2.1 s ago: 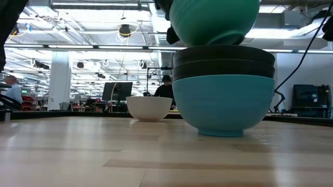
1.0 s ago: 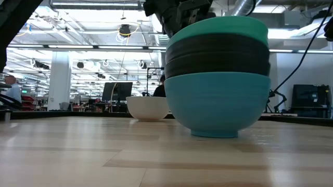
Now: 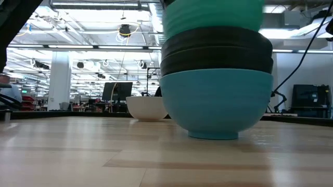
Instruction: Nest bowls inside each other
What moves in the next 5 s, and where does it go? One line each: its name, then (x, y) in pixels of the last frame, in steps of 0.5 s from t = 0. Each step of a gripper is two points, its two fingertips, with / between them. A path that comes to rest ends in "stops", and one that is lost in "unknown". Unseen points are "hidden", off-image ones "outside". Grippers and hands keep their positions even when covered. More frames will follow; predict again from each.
blue bowl: (216, 104) (210, 103) (205, 103) stops
black bowl: (216, 84) (211, 84) (205, 85) stops
black bowl: (216, 66) (210, 66) (204, 66) stops
green bowl: (213, 25) (208, 39) (203, 54) (201, 60) stops
white bowl: (149, 109) (149, 109) (149, 109) (149, 109) (149, 109) (149, 109) (149, 109) (149, 109) (149, 109) (153, 109) (156, 101)
robot's left gripper: (203, 47)/(203, 45) (195, 55)/(195, 54) (201, 60)/(203, 51) (203, 49)/(204, 40) (174, 66)/(175, 61) (167, 68)/(168, 63) (146, 87)/(146, 83) (157, 90)/(158, 87) (155, 102)/(156, 100) (157, 102)/(158, 101) (155, 99)/(155, 99)
robot's right gripper: outside outside outside outside outside (270, 28)/(270, 32) (247, 36)/(248, 39) (245, 35)/(246, 38) (244, 33)/(245, 35) (244, 32)/(245, 35) (247, 33)/(248, 36)

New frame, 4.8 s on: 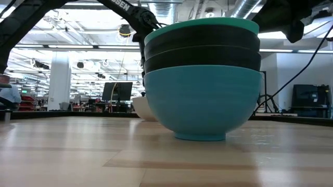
blue bowl: (202, 103) (202, 103) (202, 103) (202, 103) (202, 103) (202, 103) (187, 103) stops
black bowl: (202, 85) (202, 85) (202, 85) (202, 85) (202, 85) (202, 85) (187, 87) (188, 86) stops
black bowl: (202, 66) (202, 66) (202, 66) (202, 66) (202, 66) (202, 66) (186, 69) (188, 67) stops
green bowl: (201, 60) (201, 60) (201, 60) (201, 60) (201, 59) (201, 58) (185, 50) (186, 49) stops
white bowl: (155, 109) (159, 90) (169, 43) (177, 22) (181, 6) (190, 16) (183, 33) (184, 38) (186, 41) stops
robot's left gripper: (157, 101)/(157, 101) (158, 76)/(158, 76) (168, 24)/(168, 24) outside outside outside outside (190, 4)/outside outside outside outside
robot's right gripper: (244, 32)/(245, 35) (261, 32)/(261, 36) (273, 31)/(273, 35) (274, 31)/(274, 35) (277, 35)/(276, 39) (281, 39)/(280, 42) (282, 38)/(281, 41) (282, 35)/(281, 39) (323, 22)/(318, 28) outside outside

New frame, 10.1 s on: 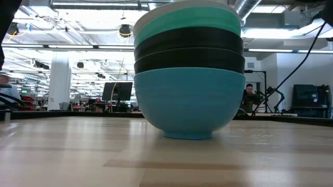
blue bowl: (189, 103) (189, 103) (189, 103) (189, 103) (189, 103) (189, 103) (190, 103) (194, 102) (198, 102) stops
black bowl: (189, 85) (189, 85) (189, 85) (189, 85) (189, 85) (189, 85) (190, 85) (194, 84) (198, 83) (199, 82) (200, 81)
black bowl: (189, 66) (189, 66) (189, 66) (189, 66) (189, 66) (189, 66) (190, 66) (194, 65) (198, 64) (199, 62) (200, 61)
green bowl: (187, 48) (187, 48) (187, 48) (187, 48) (187, 48) (187, 48) (188, 48) (193, 49) (197, 51) (198, 49) (199, 47)
white bowl: (186, 41) (186, 41) (186, 41) (186, 41) (186, 41) (186, 41) (187, 41) (192, 40) (197, 40) (198, 37) (199, 35)
pale teal bowl: hidden hidden hidden hidden (291, 5) (216, 0) (198, 2) (198, 10) (198, 18) (199, 20) (199, 21)
robot's right gripper: outside outside outside outside (295, 15)/(294, 15) (223, 6)/(223, 7) (203, 18)/(203, 19) (202, 27)/(202, 27) (201, 48)/(201, 49) (200, 46)/(201, 50) (185, 10)/(186, 17)

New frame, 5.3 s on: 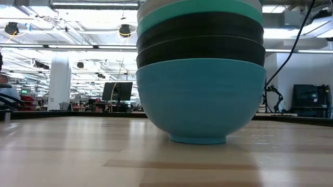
robot's left gripper: outside outside outside outside outside outside outside outside outside (95, 16)/(94, 14) (94, 32)/(92, 31)
robot's right gripper: (205, 18)/(205, 24) (200, 27)/(201, 38) (221, 27)/(221, 42) outside/(205, 1) outside outside outside outside/(237, 1) outside/(230, 11) (237, 18)/(230, 29) (244, 29)/(236, 39)

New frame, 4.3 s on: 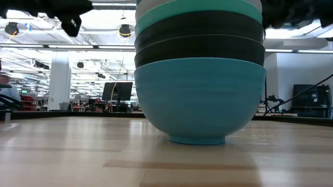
robot's left gripper: (93, 7)/(92, 5) (94, 29)/(93, 27) (94, 36)/(92, 34) (95, 42)/(94, 41) (96, 49)/(96, 48) (91, 71)/(90, 70) (87, 80)/(86, 79) (88, 56)/(88, 55) (87, 43)/(86, 41) stops
robot's right gripper: (237, 8)/(230, 20) (241, 25)/(233, 36) (252, 35)/(242, 44) (253, 35)/(244, 44) (245, 48)/(240, 59) (246, 51)/(241, 61) (247, 50)/(242, 61) (255, 42)/(249, 53) (263, 33)/(256, 44) (270, 15)/(262, 29) (271, 16)/(262, 29)

